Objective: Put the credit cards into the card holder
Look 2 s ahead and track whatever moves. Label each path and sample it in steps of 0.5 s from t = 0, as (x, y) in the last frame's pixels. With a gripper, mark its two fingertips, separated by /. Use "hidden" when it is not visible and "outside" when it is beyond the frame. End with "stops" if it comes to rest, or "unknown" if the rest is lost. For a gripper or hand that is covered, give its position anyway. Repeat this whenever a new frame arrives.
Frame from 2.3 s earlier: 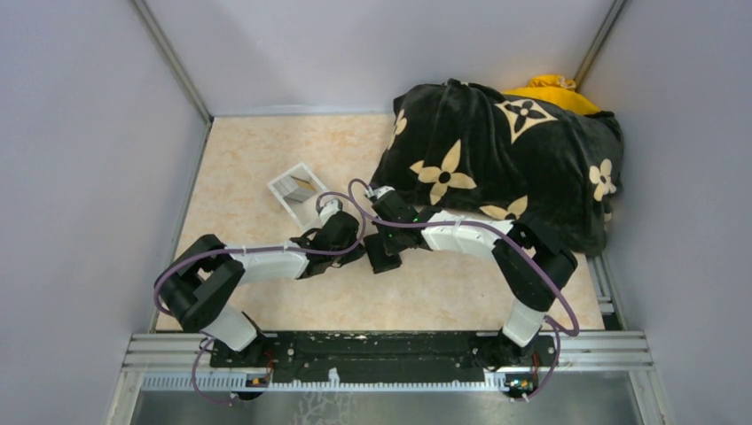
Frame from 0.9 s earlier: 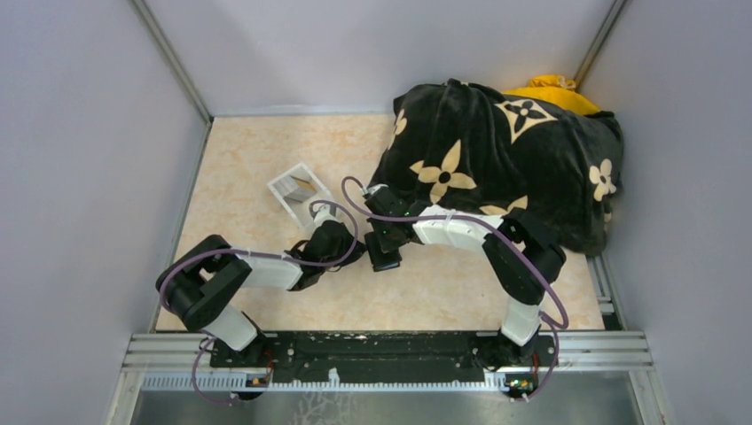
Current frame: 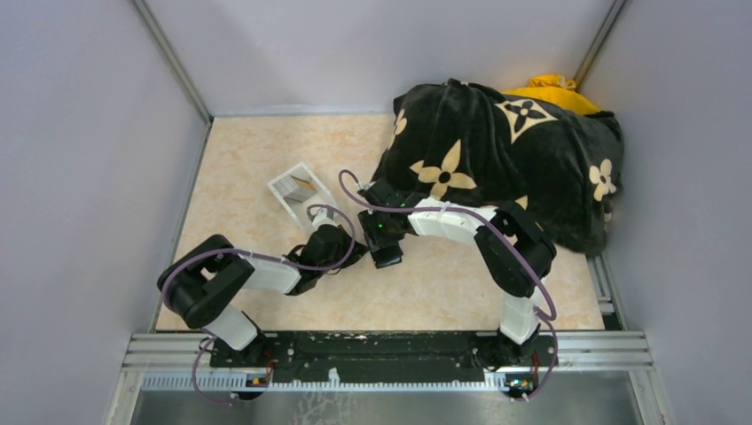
robot's left gripper: (366, 250)/(366, 250) (354, 257)/(354, 257) (331, 240)/(336, 238) (296, 222)/(316, 215) (277, 224)/(305, 214)
robot's right gripper: (371, 248)/(383, 243) (366, 231)/(385, 223) (407, 214)/(433, 209) (441, 213)/(474, 216) (452, 213)/(485, 218)

